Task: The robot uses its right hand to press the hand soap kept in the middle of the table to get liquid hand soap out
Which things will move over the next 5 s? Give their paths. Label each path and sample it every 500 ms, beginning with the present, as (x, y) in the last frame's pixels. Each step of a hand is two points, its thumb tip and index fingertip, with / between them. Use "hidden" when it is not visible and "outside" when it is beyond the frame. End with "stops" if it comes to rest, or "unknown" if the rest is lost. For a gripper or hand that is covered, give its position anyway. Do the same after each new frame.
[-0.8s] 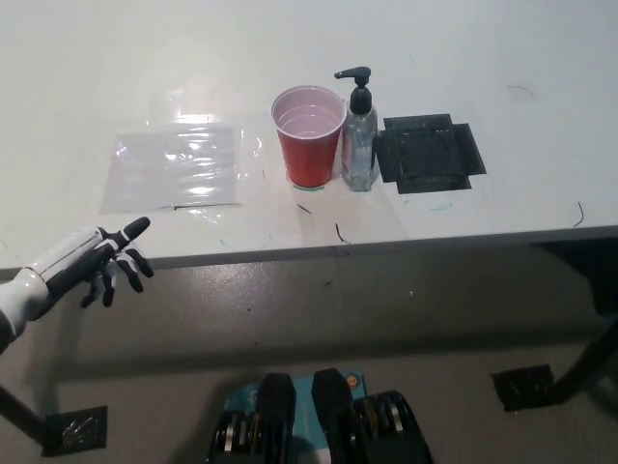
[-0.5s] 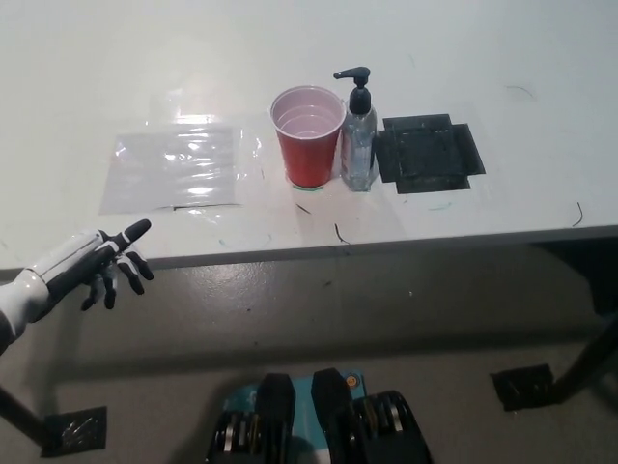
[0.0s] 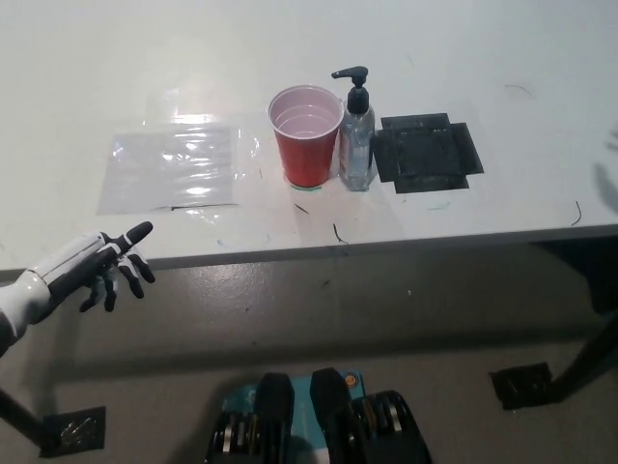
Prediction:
left robot hand: (151, 225)/(153, 281) (152, 228)/(154, 284) (154, 231)/(155, 287) (157, 234)/(155, 290) (160, 230)/(158, 285) (165, 225)/(161, 280) (169, 215)/(162, 270) stops
right robot hand: outside outside (364, 60)/(374, 0) (341, 115)/(321, 5) (350, 149)/(314, 44) (349, 166)/(300, 70) (349, 174)/(286, 88) (363, 173)/(293, 95) (374, 166)/(304, 90) (378, 162)/(311, 83) (362, 167)/(314, 73)

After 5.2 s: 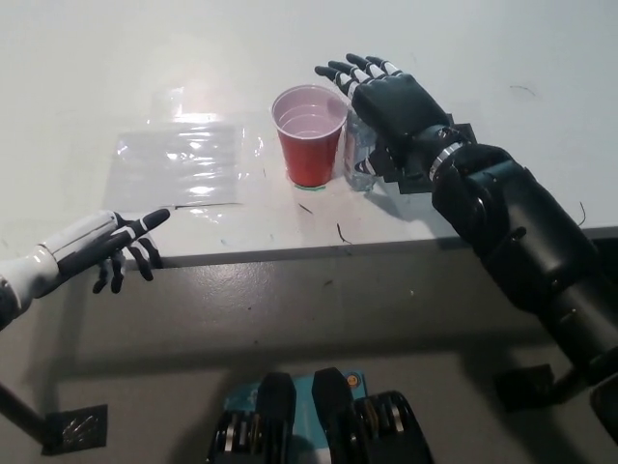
left robot hand: (168, 213)/(159, 267) (169, 202)/(161, 257) (167, 189)/(160, 244) (164, 186)/(158, 241) (161, 185)/(156, 240) (161, 204)/(156, 259) (161, 234)/(155, 288) (160, 245)/(154, 299) (148, 254)/(143, 309) (143, 251)/(140, 306) (130, 247)/(130, 304)
right robot hand: (356, 168)/(316, 70) (353, 171)/(309, 75) (354, 169)/(308, 76) (354, 170)/(312, 76) (351, 172)/(310, 78) (363, 168)/(322, 72) (401, 135)/(355, 38) (409, 86)/(380, 0) (500, 89)/(512, 0) (551, 172)/(604, 48) (550, 246)/(616, 156)

